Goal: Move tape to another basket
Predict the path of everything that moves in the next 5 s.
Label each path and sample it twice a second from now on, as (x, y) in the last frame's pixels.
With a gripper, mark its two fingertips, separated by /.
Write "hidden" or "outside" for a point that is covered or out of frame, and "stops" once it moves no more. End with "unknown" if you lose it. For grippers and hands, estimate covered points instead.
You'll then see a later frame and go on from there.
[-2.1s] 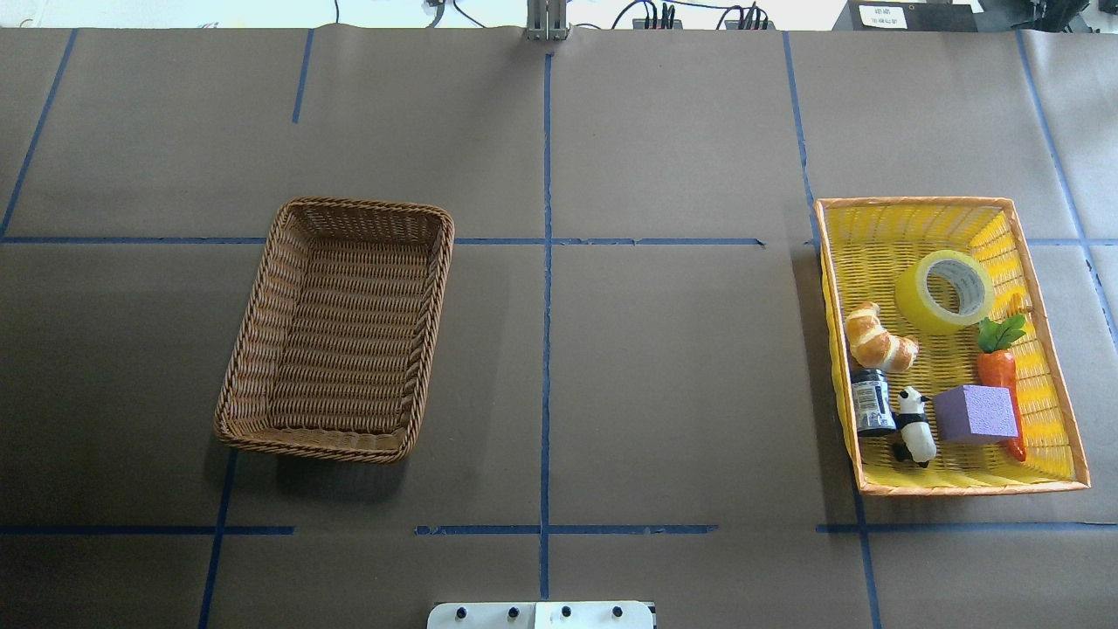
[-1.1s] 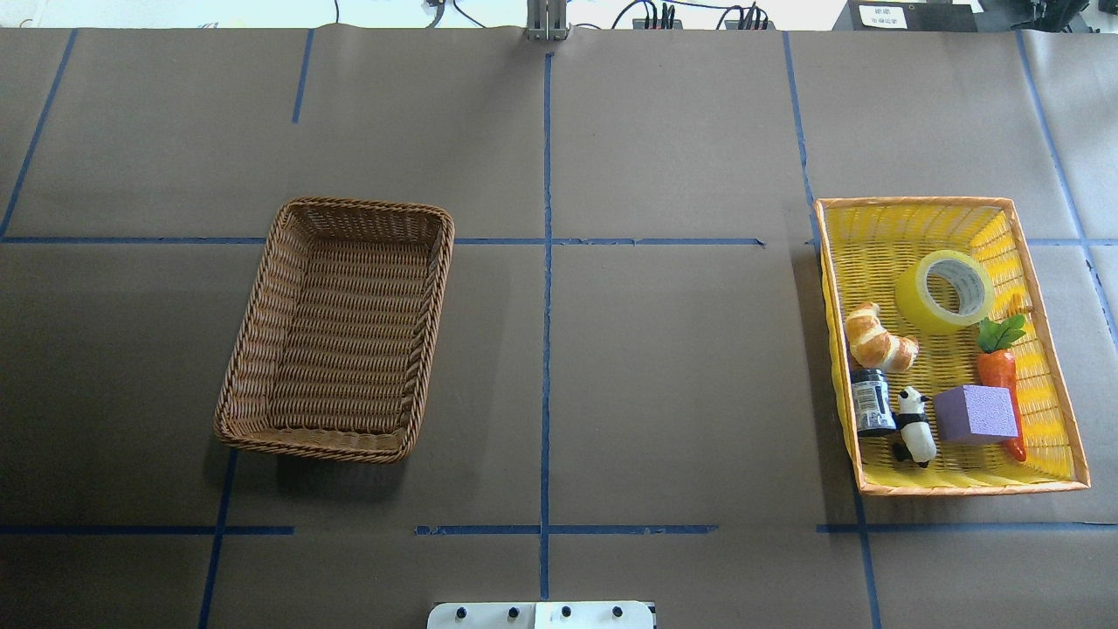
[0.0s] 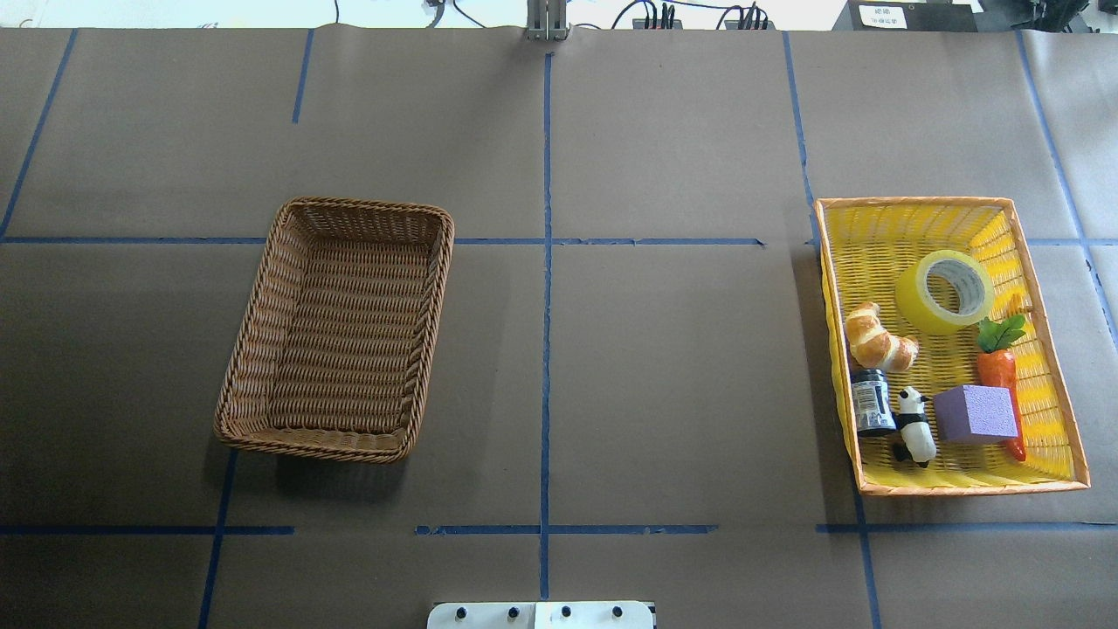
yellow tape roll: (943, 292) (943, 292) (943, 292) (943, 292) (941, 293) (938, 271) (916, 253) (827, 237) (714, 252) (642, 289) (618, 282)
robot's left gripper: outside outside outside outside outside outside outside outside/(17, 149) (147, 171)/(193, 141) (285, 199)/(329, 152) (405, 243)/(418, 165)
robot's right gripper: outside (1009, 258)/(1062, 237) (958, 274)/(1009, 247) (943, 278)/(988, 252) (950, 278)/(968, 267) (963, 256)/(971, 252) (935, 250)/(944, 252) (845, 248)/(854, 254) (732, 278)/(739, 288) (659, 318)/(663, 330) (639, 316)/(641, 330)

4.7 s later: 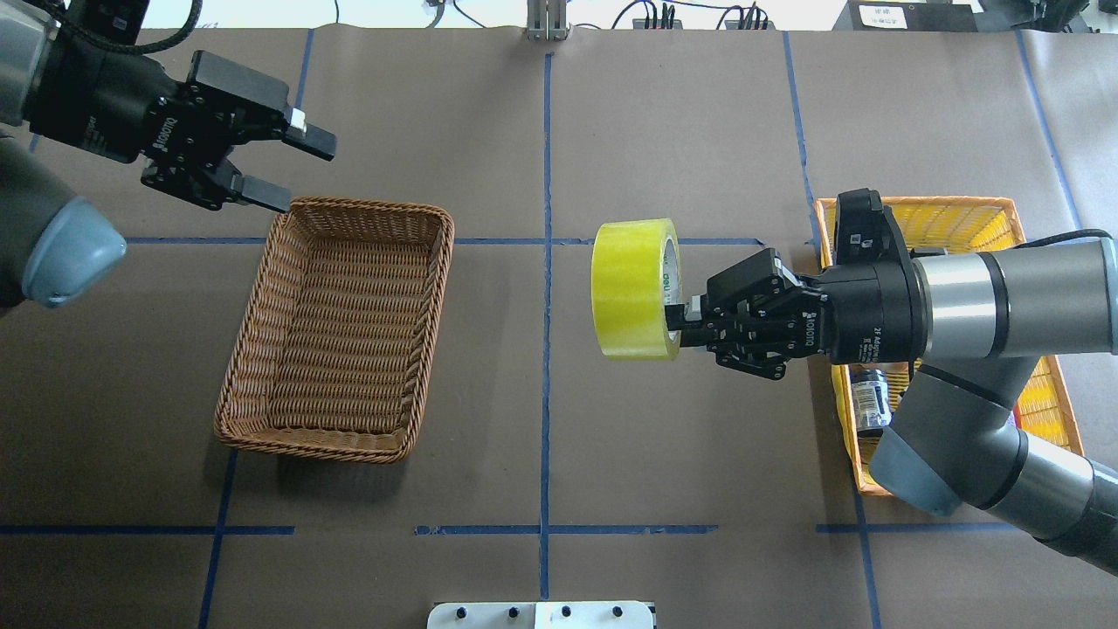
yellow tape roll: (636, 290) (608, 278) (581, 301) (558, 328) (551, 340) (553, 339) (547, 338) (482, 306) (418, 274) (374, 266) (341, 308)
robot's left gripper: (324, 209)/(359, 151) (449, 274)/(449, 190) (503, 317)/(491, 229) (527, 313)/(514, 221) (546, 326)/(534, 238) (560, 299)/(560, 292) (540, 300)/(540, 298) (477, 275)/(477, 274) (432, 244)/(432, 243) (395, 248)/(395, 247) (363, 293)/(363, 292)
robot's right gripper: (654, 320)/(657, 333) (631, 314)/(633, 329) (599, 332)/(600, 349) (575, 369)/(577, 386) (571, 379)/(572, 396) (570, 371)/(573, 404) (593, 339)/(597, 422) (651, 294)/(651, 375) (747, 282)/(759, 332) (803, 241)/(833, 283) (837, 238)/(884, 269)

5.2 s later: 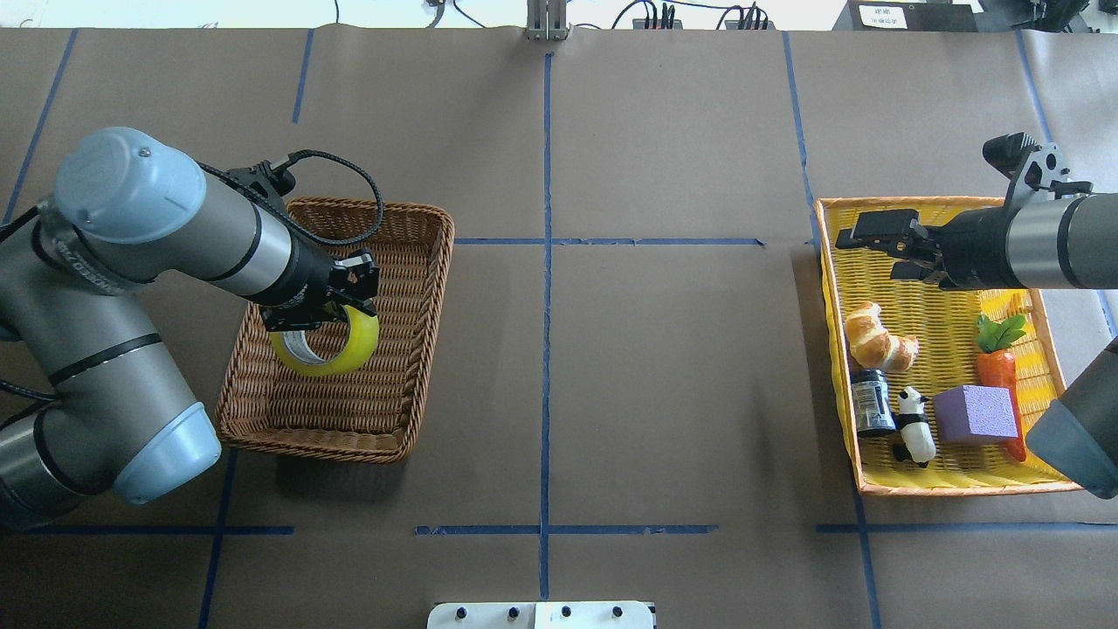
yellow tape roll: (325, 330) (338, 337) (343, 335) stops
robot's left gripper: (365, 313)/(366, 312) (375, 325)/(376, 325) (384, 321)/(384, 320) (379, 323)/(384, 321) (303, 275)/(367, 248) (50, 187)/(122, 186) outside outside outside outside outside
robot's right gripper: (841, 241)/(891, 270) (837, 242)/(887, 271) (830, 241)/(880, 270) (826, 240)/(876, 268) (847, 230)/(898, 258) (980, 197)/(1047, 205) outside outside outside outside outside

